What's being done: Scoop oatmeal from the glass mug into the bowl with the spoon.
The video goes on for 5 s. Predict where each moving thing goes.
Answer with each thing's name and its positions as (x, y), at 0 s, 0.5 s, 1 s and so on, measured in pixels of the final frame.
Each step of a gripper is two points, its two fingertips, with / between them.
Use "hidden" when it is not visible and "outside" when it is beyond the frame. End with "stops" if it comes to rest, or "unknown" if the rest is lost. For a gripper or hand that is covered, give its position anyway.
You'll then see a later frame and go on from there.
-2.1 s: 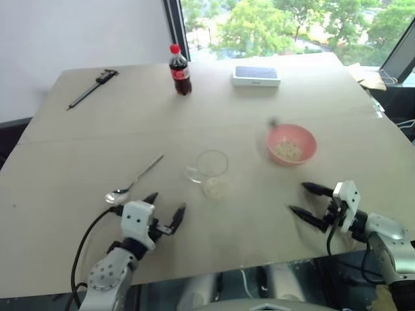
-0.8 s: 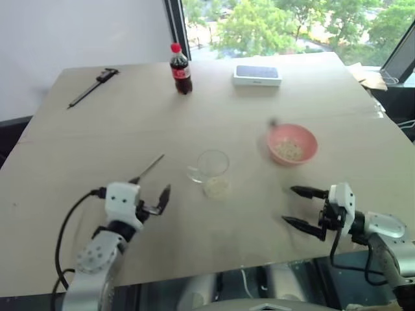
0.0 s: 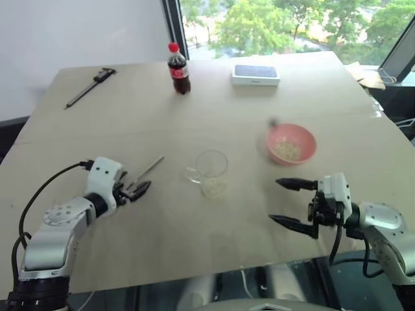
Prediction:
metal spoon: (133, 181) (136, 182) (132, 104) (191, 93) (205, 98) (212, 99) (231, 93) (249, 87) (261, 84) (268, 83) (268, 84)
glass mug with oatmeal: (209, 174) (209, 174) (209, 174) (207, 175) (204, 175) (204, 175) (203, 175) (201, 175) (199, 176) (195, 179) (195, 175)
left gripper: (127, 172)/(151, 181) (141, 178)/(145, 179) (132, 100)/(136, 102) (189, 91)/(193, 95) (202, 97)/(206, 101) (201, 104)/(206, 109) (180, 126)/(192, 135) (160, 148)/(177, 162) (161, 161)/(175, 173) (168, 161)/(176, 169) (175, 158)/(178, 162)
right gripper: (268, 216)/(275, 181) (270, 213)/(276, 179) (268, 122)/(285, 102) (223, 72)/(238, 66) (198, 68)/(211, 66) (213, 71)/(217, 69) (238, 65)/(242, 64) (263, 60)/(267, 58) (276, 58)/(280, 56) (284, 57)/(288, 55) (283, 59)/(287, 57)

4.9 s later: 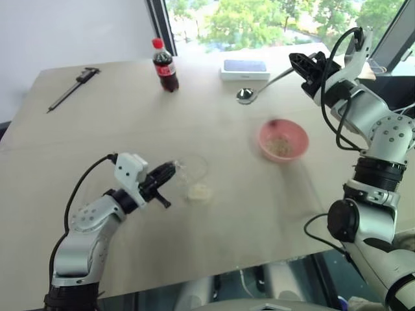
metal spoon: (272, 81) (251, 97) (230, 114) (222, 125) (221, 129) (221, 132) (222, 130) (224, 129) (226, 127) (230, 127) (242, 120)
glass mug with oatmeal: (193, 179) (201, 157) (210, 135) (213, 132) (215, 133) (216, 134) (216, 136) (217, 138) stops
left gripper: (173, 162)/(176, 167) (181, 140)/(184, 144) (190, 118)/(192, 122) (195, 114)/(197, 118) (198, 115)/(200, 119) (200, 116)/(203, 119) (201, 116)/(204, 120) stops
right gripper: (289, 56)/(293, 54) (258, 73)/(261, 70) (226, 90)/(229, 86) (213, 104)/(217, 101) (212, 109)/(215, 105) (211, 115)/(215, 111) (215, 113)/(218, 109) (218, 110)/(221, 107) (221, 107)/(225, 104) (230, 105)/(234, 103) (248, 98)/(252, 95)

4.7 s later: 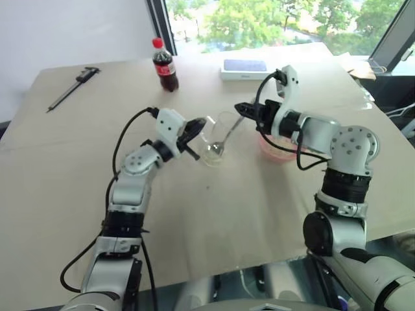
metal spoon: (231, 129) (250, 114) (263, 106) (275, 102) (297, 101) (303, 106) (296, 96) (273, 88) (241, 111) (231, 131) (229, 140)
glass mug with oatmeal: (218, 139) (221, 137) (225, 136) (229, 135) (222, 136) (215, 137) (213, 137) (215, 140) (219, 141) stops
left gripper: (204, 117)/(206, 121) (204, 117)/(207, 120) (205, 117)/(208, 120) (208, 117)/(212, 119) (201, 121)/(204, 123) (193, 124)/(196, 126) (191, 125)/(195, 127) (193, 126)/(196, 129) (197, 126)/(200, 129) (199, 128)/(203, 130) (193, 132)/(203, 137)
right gripper: (234, 106)/(238, 104) (257, 92)/(261, 89) (275, 85)/(279, 83) (290, 81)/(294, 79) (314, 79)/(318, 78) (311, 84)/(315, 81) (300, 71)/(304, 69) (283, 58)/(287, 56) (247, 73)/(253, 71) (240, 72)/(252, 70) (242, 71)/(258, 69)

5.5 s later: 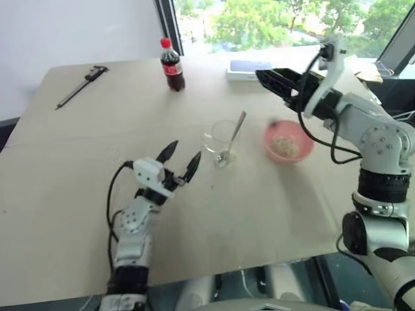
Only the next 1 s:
left gripper: (178, 140)/(201, 151) (158, 171)/(185, 184) (148, 193)/(177, 208)
right gripper: (255, 71)/(273, 69) (292, 146)/(306, 134) (311, 204)/(324, 183)

